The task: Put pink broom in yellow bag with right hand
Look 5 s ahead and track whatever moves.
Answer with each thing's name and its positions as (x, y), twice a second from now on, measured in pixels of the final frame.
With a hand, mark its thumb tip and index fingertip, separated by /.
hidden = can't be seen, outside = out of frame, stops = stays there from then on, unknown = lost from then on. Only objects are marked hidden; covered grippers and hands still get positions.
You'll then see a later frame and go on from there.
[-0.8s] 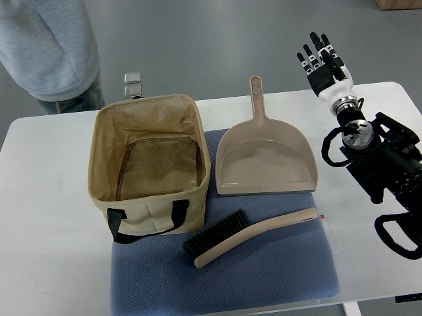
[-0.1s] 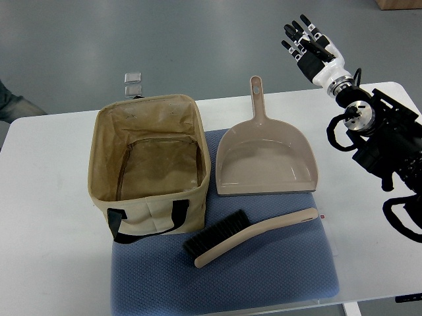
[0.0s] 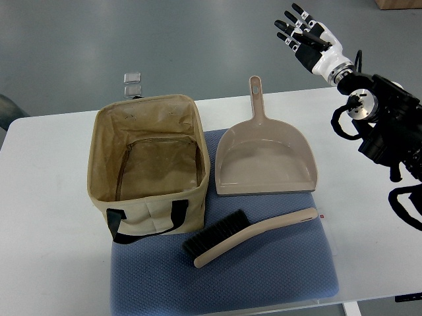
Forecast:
pink broom with black bristles: (247, 235) (247, 235) (247, 235) (247, 235) (247, 235) (247, 235) (247, 235) (248, 233) (266, 215) (297, 177) (266, 117)
black and white robot hand: (296, 35)/(286, 13) (293, 96)/(266, 57) (301, 159)/(259, 109) (310, 209)/(264, 163) (299, 227)/(261, 191) (296, 229)/(266, 204) (293, 228)/(273, 214) (293, 219)/(279, 210) (309, 193)/(298, 182) (342, 151)/(333, 139) (315, 89)/(305, 76)

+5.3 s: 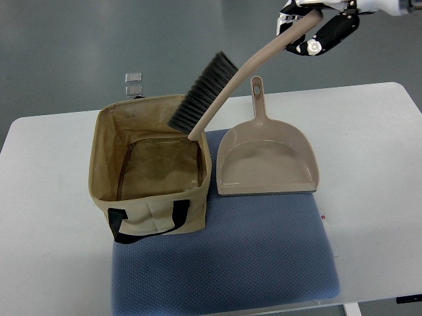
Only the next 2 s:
pink broom with black bristles: (238, 78) (210, 111) (181, 144) (160, 155) (161, 157)
black and white robot hand: (288, 48)/(278, 35) (251, 81)/(236, 69) (214, 114)/(195, 104) (209, 113)/(165, 72) (260, 36)/(235, 5)

